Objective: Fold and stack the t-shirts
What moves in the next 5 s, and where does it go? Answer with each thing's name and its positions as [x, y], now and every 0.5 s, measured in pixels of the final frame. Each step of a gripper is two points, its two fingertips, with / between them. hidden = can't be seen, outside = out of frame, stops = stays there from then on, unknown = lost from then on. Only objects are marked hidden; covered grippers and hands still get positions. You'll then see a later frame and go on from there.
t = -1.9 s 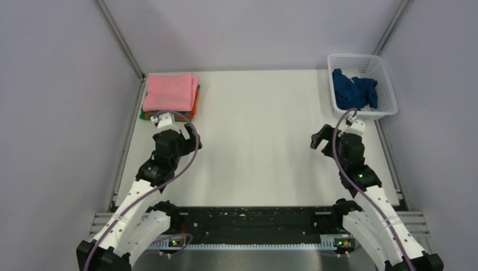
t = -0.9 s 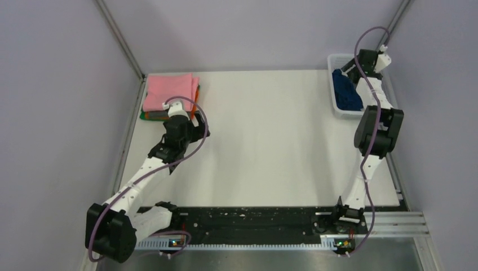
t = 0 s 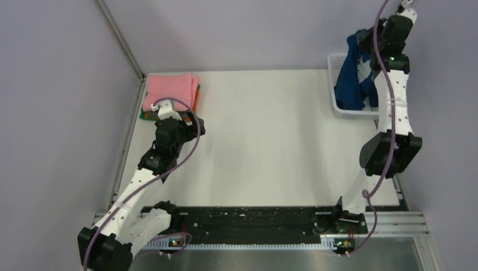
dark blue t-shirt: [356, 76] [274, 71] [262, 138] [258, 157] [258, 157] [258, 157] [258, 157] [258, 157] [259, 157] [260, 157] [261, 144]
robot's left gripper: [182, 127]/[202, 120] [184, 128]/[203, 121] [181, 131]/[201, 123] [184, 154]/[203, 144] [190, 151]/[207, 142] [197, 141]/[210, 134] [208, 140]/[217, 136] [195, 144]/[206, 138] [206, 145]/[211, 143] [209, 142]/[209, 142] [207, 140]/[207, 140]
robot's right gripper: [358, 36]/[359, 37] [287, 20]/[287, 19] [306, 110]/[312, 112] [308, 125]/[331, 129] [318, 132]/[340, 138] [319, 133]/[341, 140] [320, 133]/[342, 141] [320, 133]/[342, 141] [321, 133]/[342, 141] [330, 134]/[350, 146] [332, 146]/[334, 148]

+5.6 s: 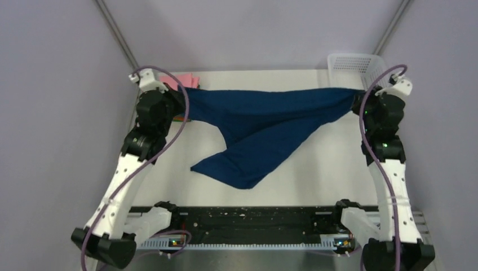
dark blue t-shirt: [261, 127] [266, 116] [267, 130] [268, 148] [268, 151] [268, 152] [269, 149] [269, 146] [268, 145] [267, 145] [265, 149]
robot's left gripper: [183, 93]/[183, 93] [114, 71]/[114, 71] [95, 70]/[95, 70] [186, 99]/[188, 99] [198, 109]/[214, 100] [219, 107]/[234, 100] [214, 150]/[230, 142] [243, 177]/[259, 176] [235, 128]/[252, 123] [233, 127]/[249, 123] [220, 162]/[236, 156]
robot's right gripper: [358, 93]/[358, 93] [413, 60]/[414, 60] [428, 58]/[429, 58] [334, 83]/[335, 83] [313, 87]/[330, 90] [290, 138]/[309, 143] [282, 122]/[300, 127] [257, 107]/[274, 106] [281, 130]/[302, 131] [291, 140]/[310, 145] [298, 126]/[317, 132]

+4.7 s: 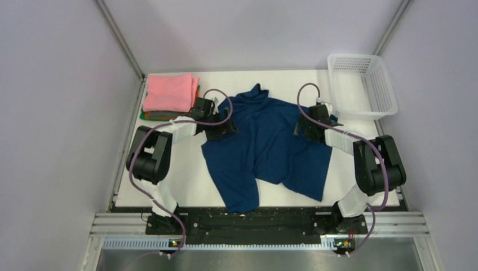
dark blue t-shirt: [266, 145] [265, 152] [264, 156] [264, 156] [263, 154] [261, 148] [259, 143] stops
robot's left gripper: [223, 139]/[238, 133] [219, 165]/[237, 160] [240, 112]/[257, 110] [225, 101]/[242, 98] [218, 86]/[234, 81] [238, 117]/[255, 115] [228, 98]/[244, 92] [221, 83]/[235, 77] [233, 75]/[249, 71] [228, 105]/[245, 101] [220, 88]/[235, 82]
robot's right gripper: [298, 132]/[317, 138] [295, 117]/[315, 122] [291, 136]/[310, 140] [291, 135]/[310, 138] [292, 134]/[312, 138] [294, 132]/[314, 136] [293, 117]/[312, 121] [292, 105]/[310, 109] [296, 115]/[316, 118] [292, 134]/[312, 138] [296, 143]/[316, 147]

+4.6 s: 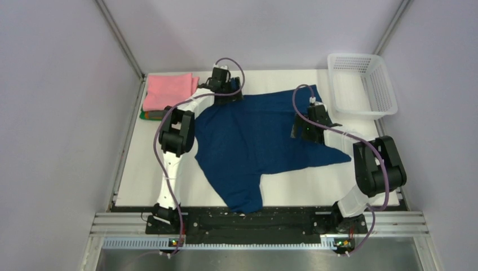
robot's left gripper: [226, 102]/[242, 98] [221, 88]/[235, 81] [230, 107]/[247, 103] [213, 123]/[229, 115] [210, 112]/[225, 104] [218, 124]/[237, 120] [212, 190]/[233, 191] [218, 203]/[233, 204] [224, 202]/[224, 202] [226, 196]/[226, 196] [224, 193]/[224, 193]
robot's right gripper: [293, 135]/[312, 139] [298, 145]/[318, 150] [306, 132]/[326, 139] [294, 108]/[312, 113] [296, 105]/[314, 111] [293, 109]/[313, 112] [310, 135]/[332, 142] [310, 136]/[331, 143] [322, 143]/[339, 156] [326, 160]/[337, 171] [330, 165]/[331, 165]

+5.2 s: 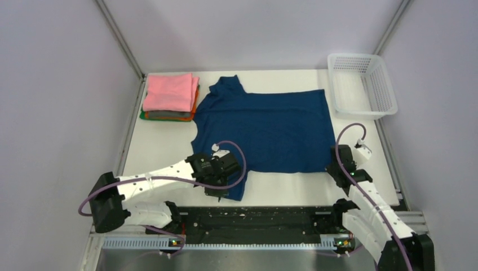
dark blue t-shirt: [258, 135] [258, 139] [258, 134] [260, 129] [261, 125] [261, 123] [261, 123] [261, 123] [260, 122] [260, 127] [259, 142]
robot's left gripper: [221, 196]/[221, 196] [224, 201]/[224, 201] [235, 161]/[235, 161] [224, 132]/[224, 132] [222, 117]/[222, 117] [218, 104]/[226, 102] [221, 114]/[238, 110] [226, 115]/[242, 111] [213, 90]/[230, 85] [227, 119]/[244, 115] [220, 142]/[237, 136]
robot's right gripper: [333, 167]/[333, 168] [332, 174]/[332, 175] [328, 163]/[328, 163] [329, 144]/[330, 145] [330, 137]/[330, 137] [327, 128]/[333, 132] [310, 124]/[329, 134] [297, 133]/[316, 140] [300, 133]/[320, 140] [295, 133]/[315, 138] [295, 137]/[313, 144]

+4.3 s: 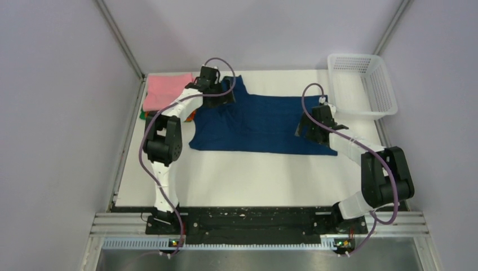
dark blue t-shirt: [260, 122] [259, 137] [258, 152] [258, 162] stops
robot's left gripper: [218, 106]/[235, 101] [224, 132]/[241, 127] [218, 166]/[236, 161] [212, 182]/[230, 175] [219, 153]/[239, 147] [208, 147]/[228, 143] [207, 117]/[226, 113] [209, 114]/[224, 112] [215, 116]/[222, 115] [219, 116]/[219, 116] [216, 109]/[216, 109]
robot's right gripper: [298, 133]/[318, 139] [293, 133]/[312, 138] [298, 156]/[316, 164] [298, 173]/[316, 183] [297, 165]/[315, 174] [299, 164]/[317, 173] [300, 162]/[320, 170] stops

